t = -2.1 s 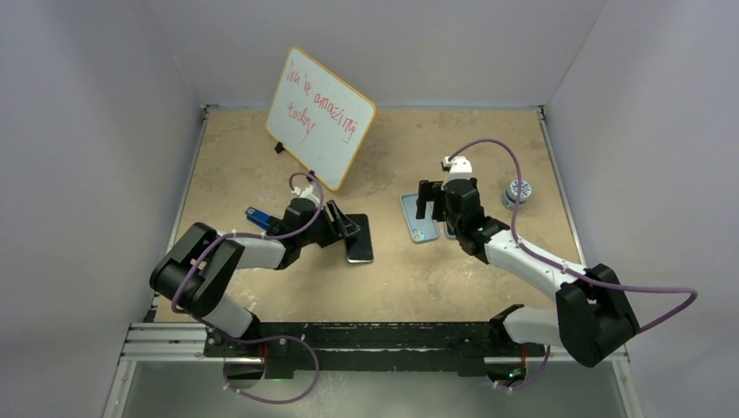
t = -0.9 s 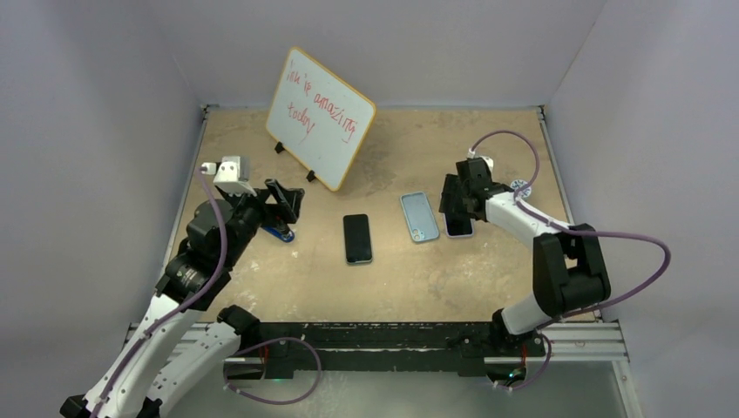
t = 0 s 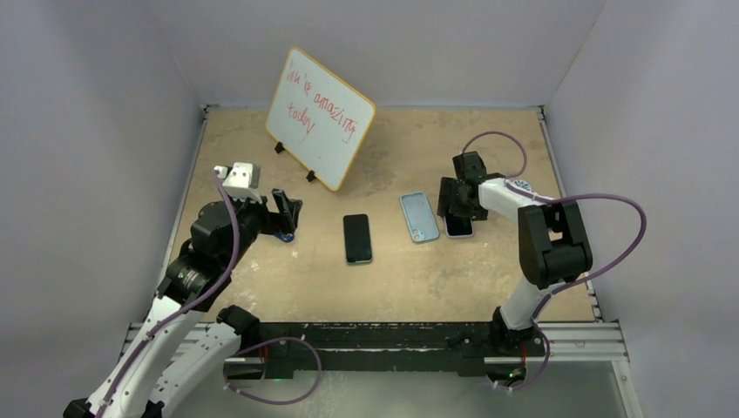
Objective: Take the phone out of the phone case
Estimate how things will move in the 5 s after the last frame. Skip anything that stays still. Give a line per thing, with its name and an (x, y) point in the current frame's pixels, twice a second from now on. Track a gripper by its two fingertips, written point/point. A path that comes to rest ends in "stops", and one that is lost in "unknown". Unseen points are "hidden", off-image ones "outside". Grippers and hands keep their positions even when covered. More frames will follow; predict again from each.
black phone: (457, 214) (456, 216) (454, 219) (448, 233) (442, 241) (441, 243) (441, 244) (440, 242) (437, 239) (405, 235) (386, 243)
lavender phone case: (457, 214) (456, 216) (454, 219) (447, 233) (442, 241) (441, 243) (441, 244) (440, 242) (437, 239) (405, 235) (386, 243)
robot's left gripper: (267, 196)/(300, 201) (274, 199)/(306, 204) (307, 212)/(333, 216) (338, 221)/(360, 223) (349, 225)/(370, 225) (341, 222)/(364, 225) (337, 223)/(361, 227) (336, 227)/(360, 231) (344, 229)/(366, 232) (359, 226)/(377, 227) (365, 226)/(378, 226)
robot's right gripper: (444, 215)/(471, 218) (445, 221)/(470, 224) (441, 217)/(465, 221) (439, 221)/(459, 229) (445, 225)/(455, 229) (427, 228)/(457, 231) (425, 241)/(455, 240) (428, 244)/(451, 242) (423, 239)/(447, 238) (394, 235)/(414, 231) (372, 249)/(391, 242)

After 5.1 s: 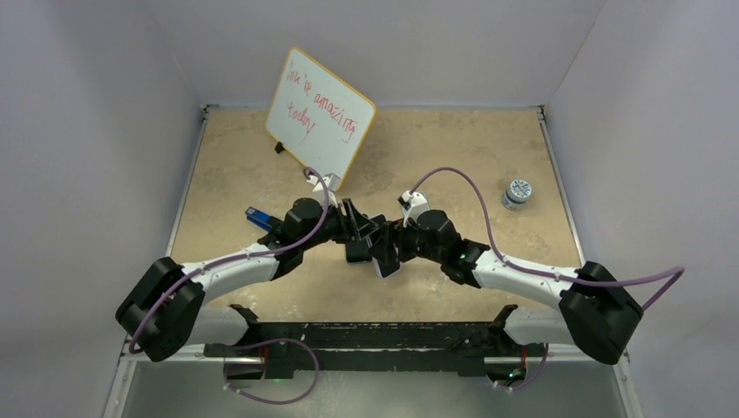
black phone: (382, 245) (376, 239) (364, 230) (352, 222) (346, 214) (342, 209) (339, 206) (336, 203) (342, 210) (346, 217) (345, 219)
lavender phone case: (382, 245) (376, 239) (364, 230) (352, 222) (346, 214) (342, 209) (339, 206) (336, 203) (342, 210) (346, 217) (345, 219)
robot's left gripper: (366, 226)/(377, 225) (369, 227)/(378, 226) (369, 222)/(372, 222) (346, 211)/(348, 211) (338, 201)/(339, 201) (331, 195)/(331, 195) (330, 194)/(330, 194) (329, 193)/(329, 192) (335, 200)/(335, 199) (338, 204)/(338, 203) (337, 207)/(337, 206)
robot's right gripper: (370, 249)/(389, 242) (364, 243)/(383, 235) (362, 239)/(381, 231) (362, 228)/(383, 216) (364, 242)/(379, 226) (354, 240)/(364, 224) (351, 237)/(355, 229) (352, 236)/(352, 235) (352, 242)/(354, 238) (348, 255)/(353, 242) (350, 255)/(353, 240)

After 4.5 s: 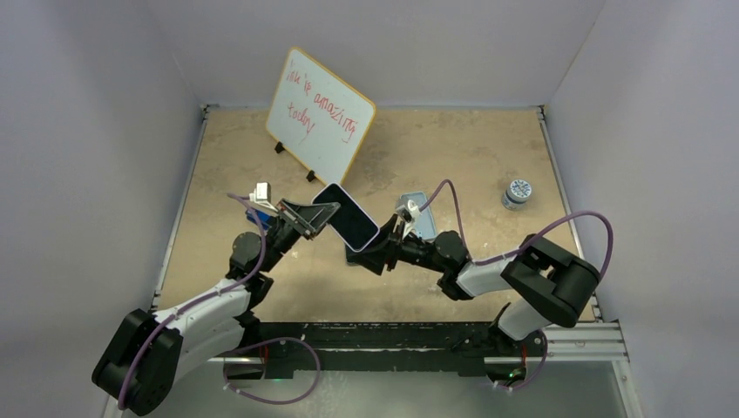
black phone: (346, 217) (345, 219) (344, 219) (344, 217) (344, 215) (344, 211) (345, 212) (343, 212) (341, 211) (342, 224) (347, 240)
lavender phone case: (346, 217) (345, 219) (344, 219) (344, 217) (344, 215) (344, 211) (345, 212) (343, 212) (341, 211) (342, 224) (347, 240)
robot's left gripper: (338, 204)/(338, 203) (337, 207)/(337, 206) (338, 208)/(338, 207) (338, 208)/(338, 207) (339, 206)/(338, 204) (340, 202)/(340, 202) (341, 203)/(341, 203) (338, 211)/(339, 210) (335, 198)/(337, 200) (340, 215)/(341, 218) (347, 233)/(347, 237)
robot's right gripper: (348, 255)/(353, 242) (350, 254)/(353, 240) (350, 251)/(353, 240) (350, 249)/(354, 235) (350, 247)/(355, 232) (351, 243)/(357, 228) (356, 237)/(364, 225) (372, 225)/(375, 222) (367, 258)/(373, 241) (363, 261)/(367, 242) (363, 263)/(364, 250)

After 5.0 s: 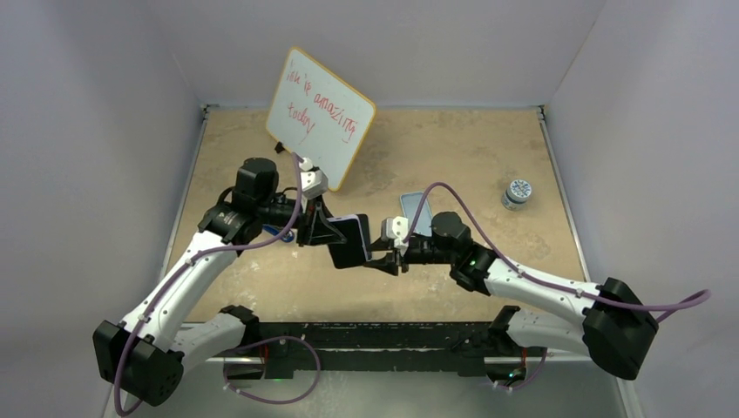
black phone: (348, 241) (348, 247) (347, 250) (346, 250) (351, 240) (358, 237) (362, 238) (365, 237) stops
lavender phone case: (348, 241) (348, 247) (347, 250) (346, 250) (351, 240) (358, 237) (362, 238) (365, 237) stops
robot's left gripper: (347, 233)/(347, 238) (349, 240)/(349, 245) (350, 244)/(350, 249) (350, 244)/(350, 249) (352, 236)/(352, 241) (359, 229)/(360, 233) (366, 230)/(368, 232) (364, 226)/(372, 229) (347, 223)/(365, 226) (353, 229)/(373, 242) (363, 242)/(381, 259)
robot's right gripper: (363, 263)/(363, 250) (363, 265)/(362, 265) (361, 262)/(361, 261) (361, 255)/(361, 255) (362, 249)/(363, 244) (365, 243)/(367, 238) (369, 251)/(369, 249) (372, 252)/(373, 251) (376, 248)/(377, 247) stops

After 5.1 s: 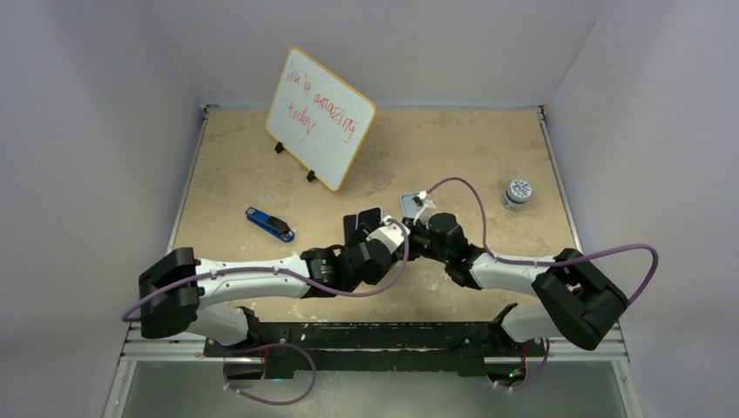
black phone: (369, 236) (368, 231) (368, 230) (368, 234) (364, 236) (353, 239) (340, 236) (330, 228) stops
lavender phone case: (369, 236) (369, 231) (369, 230) (369, 233) (371, 230) (373, 222) (380, 214) (424, 197) (457, 197) (447, 207) (445, 208)
robot's left gripper: (364, 242)/(382, 259) (369, 243)/(381, 255) (363, 239)/(378, 252) (362, 239)/(377, 253) (360, 241)/(369, 249) (356, 239)/(359, 241) (340, 239)/(343, 241) (322, 239)/(325, 241) (316, 243)/(320, 245) stops
robot's right gripper: (376, 246)/(378, 246) (376, 244)/(377, 244) (374, 243)/(376, 243) (374, 246)/(375, 246) (375, 246)/(377, 246) (378, 244)/(379, 244) (389, 226)/(390, 226) (435, 204)/(437, 204) (468, 205)/(471, 205) (457, 213)/(458, 212) (449, 212)/(458, 212)

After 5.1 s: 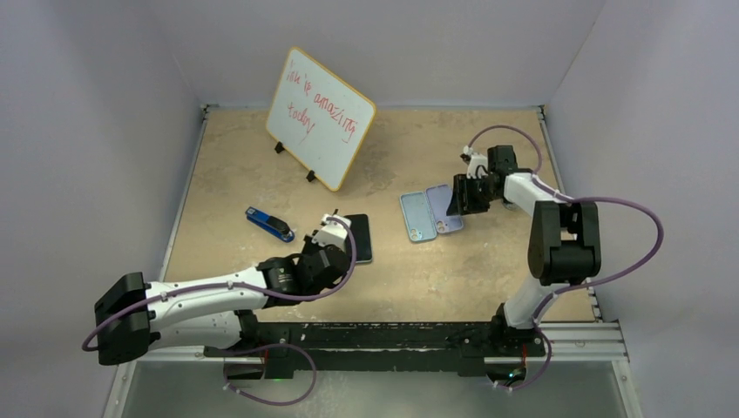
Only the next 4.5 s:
black phone: (327, 230) (327, 231) (328, 233) (328, 239) (328, 245) stops
robot's left gripper: (318, 246)/(322, 247) (317, 249)/(320, 251) (323, 246)/(326, 248) (324, 257)/(334, 264) (323, 252)/(345, 265) (313, 240)/(341, 247) (314, 237)/(341, 243) (312, 230)/(340, 233) (296, 254)/(319, 252) (312, 259)/(321, 257)
robot's right gripper: (448, 213)/(460, 212) (447, 205)/(472, 204) (437, 207)/(460, 203) (436, 205)/(458, 200) (435, 207)/(457, 201) (433, 207)/(455, 201) (430, 209)/(452, 202) stops

